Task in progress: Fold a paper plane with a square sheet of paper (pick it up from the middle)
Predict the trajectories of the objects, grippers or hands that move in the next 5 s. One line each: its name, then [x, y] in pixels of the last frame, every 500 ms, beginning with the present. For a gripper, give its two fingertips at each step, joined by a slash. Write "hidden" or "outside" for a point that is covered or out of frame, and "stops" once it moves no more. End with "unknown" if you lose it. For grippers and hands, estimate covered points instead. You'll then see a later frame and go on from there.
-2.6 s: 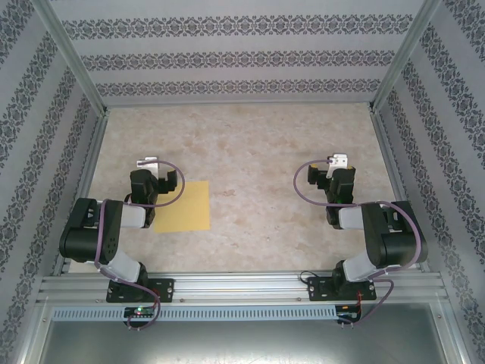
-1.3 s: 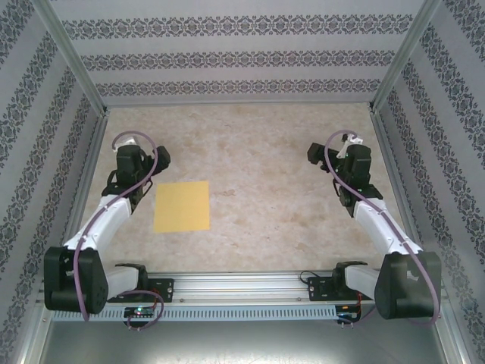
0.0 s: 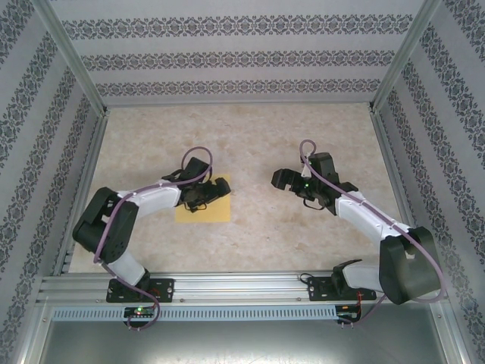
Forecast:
yellow square paper: [203, 198] [225, 196] [225, 196] [226, 196] [231, 196] [235, 196] [250, 195] [255, 195] [255, 195] [256, 197] [258, 199]
robot's left gripper: [204, 204]/[226, 193] [221, 194]/[244, 185] [172, 188]/[197, 176] [161, 192]/[185, 180] [161, 192]/[186, 180] [166, 190]/[192, 180] [174, 190]/[198, 180] [180, 187]/[204, 178] [181, 185]/[205, 177] [182, 186]/[206, 178] [186, 189]/[210, 182]
robot's right gripper: [275, 180]/[295, 187] [270, 180]/[289, 188] [228, 185]/[246, 190] [220, 195]/[238, 200] [246, 200]/[264, 203] [224, 191]/[243, 194] [244, 195]/[261, 199] [241, 192]/[259, 192] [229, 188]/[246, 191] [231, 202]/[247, 202] [240, 183]/[266, 182]

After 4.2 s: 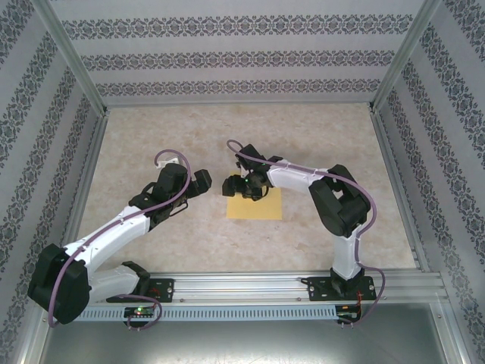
yellow square paper: [255, 195] [258, 199] [258, 199] [258, 199] [258, 199] [257, 199] [254, 195] [245, 188] [238, 184] [248, 190] [252, 193]
robot's left gripper: [181, 185]/[205, 177] [182, 186]/[206, 178] [191, 189]/[215, 182] [193, 191]/[217, 184] [193, 191]/[217, 184] [193, 191]/[217, 184] [193, 191]/[217, 184] [193, 191]/[217, 184] [196, 186]/[219, 179] [201, 188]/[223, 180] [204, 186]/[226, 178]
robot's right gripper: [227, 194]/[244, 197] [231, 201]/[249, 202] [246, 187]/[272, 186] [245, 193]/[271, 191] [244, 199]/[268, 197] [245, 199]/[266, 197] [249, 196]/[258, 196] [237, 179]/[243, 181] [238, 183]/[243, 186] [246, 188]/[254, 193] [251, 190]/[259, 195]

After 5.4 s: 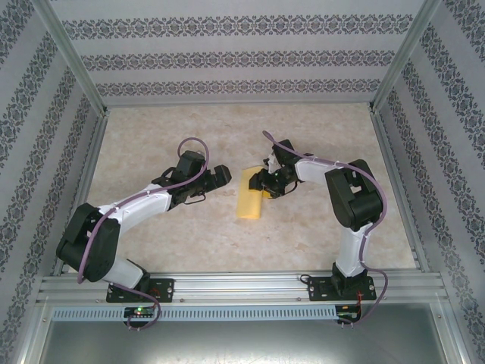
robot's left gripper: [205, 185]/[227, 176] [210, 184]/[229, 177] [210, 184]/[230, 176] [209, 184]/[229, 176] [209, 185]/[229, 177] [209, 186]/[229, 178] [210, 186]/[229, 178] [210, 186]/[229, 178] [210, 186]/[229, 179] [211, 186]/[228, 179] [226, 187]/[227, 187]

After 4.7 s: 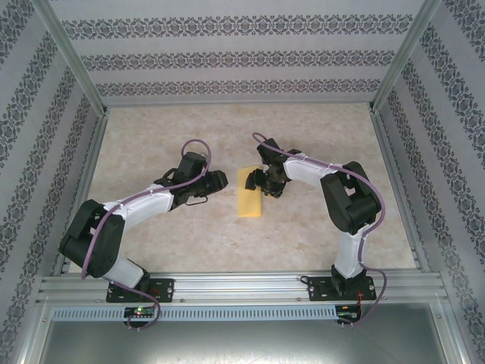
robot's left gripper: [215, 185]/[225, 181] [227, 186]/[227, 186] [225, 183]/[226, 183] [231, 185]/[231, 184] [241, 185]/[241, 184] [243, 187]/[244, 187] stops
robot's right gripper: [251, 190]/[267, 195] [252, 190]/[267, 195] [252, 190]/[267, 195] [252, 190]/[267, 195] [252, 190]/[267, 195] [252, 190]/[267, 195] [250, 189]/[266, 194] [256, 175]/[256, 175] [254, 190]/[254, 190] [257, 198]/[257, 198] [257, 199]/[257, 199]

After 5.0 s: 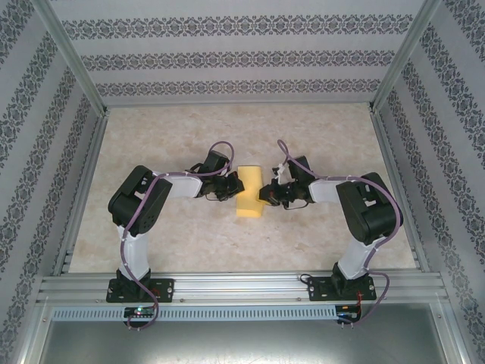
robot's right gripper: [257, 199]/[257, 199] [257, 204]/[257, 204] [257, 213]/[257, 213] [257, 214]/[257, 214] [257, 195]/[257, 195] [259, 188]/[259, 188] [258, 185]/[258, 185] [257, 185]/[257, 185] [257, 173]/[257, 173] stops

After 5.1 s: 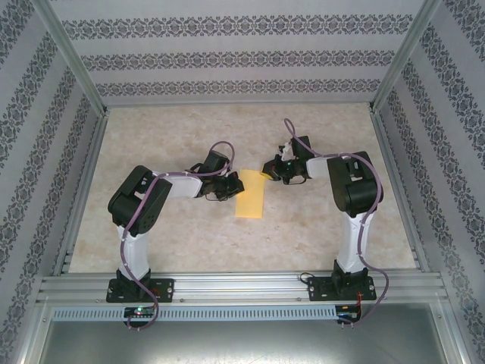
robot's right gripper: [261, 173]/[261, 173] [261, 164]/[261, 164] [262, 170]/[262, 170] [260, 168]/[260, 168] [260, 171]/[261, 172] [255, 191]/[255, 191] [256, 199]/[257, 200] [255, 213]/[256, 213] [255, 215]/[255, 216] [258, 191]/[259, 192] [259, 173]/[260, 174]

